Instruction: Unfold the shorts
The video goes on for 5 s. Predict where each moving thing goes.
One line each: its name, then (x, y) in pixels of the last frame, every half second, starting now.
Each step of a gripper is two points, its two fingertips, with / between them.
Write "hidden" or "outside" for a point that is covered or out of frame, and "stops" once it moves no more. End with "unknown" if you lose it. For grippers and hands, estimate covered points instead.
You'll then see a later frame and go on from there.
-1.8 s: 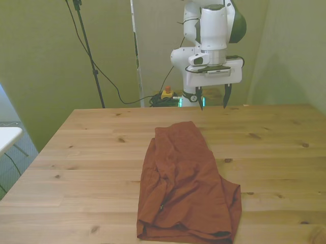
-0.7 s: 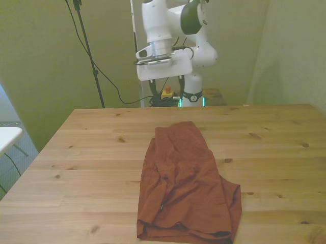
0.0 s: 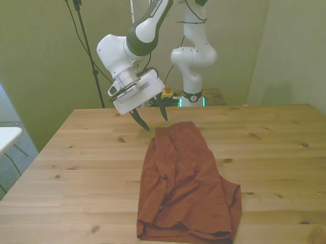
rust-orange shorts: (187, 187) (187, 186) (187, 186) (187, 185) (188, 184) (189, 182) (191, 181) (193, 179) (195, 177) stops
gripper: (149, 128)/(165, 119) (161, 133)/(176, 120) (164, 132)/(177, 122) (168, 129)/(174, 124) (179, 123)/(179, 123) (188, 118)/(188, 118) (205, 110)/(205, 110) (233, 109)/(233, 109) (236, 112)/(242, 108) (206, 105)/(223, 101) (145, 136)/(167, 134)

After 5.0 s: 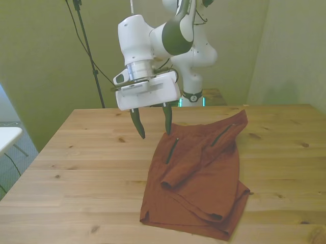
rust-orange shorts: (195, 177) (195, 177) (195, 177) (195, 177) (195, 177) (195, 177) (196, 178) (201, 179) (214, 182) (224, 186) (224, 186)
gripper: (145, 136)/(167, 134) (140, 159)/(161, 157) (149, 175)/(171, 170) (159, 182)/(178, 178) (166, 184)/(176, 181) (173, 182)/(173, 182) (201, 180)/(201, 180) (252, 187)/(252, 187) (293, 203)/(293, 203) (317, 207)/(317, 207) (313, 206)/(324, 201)

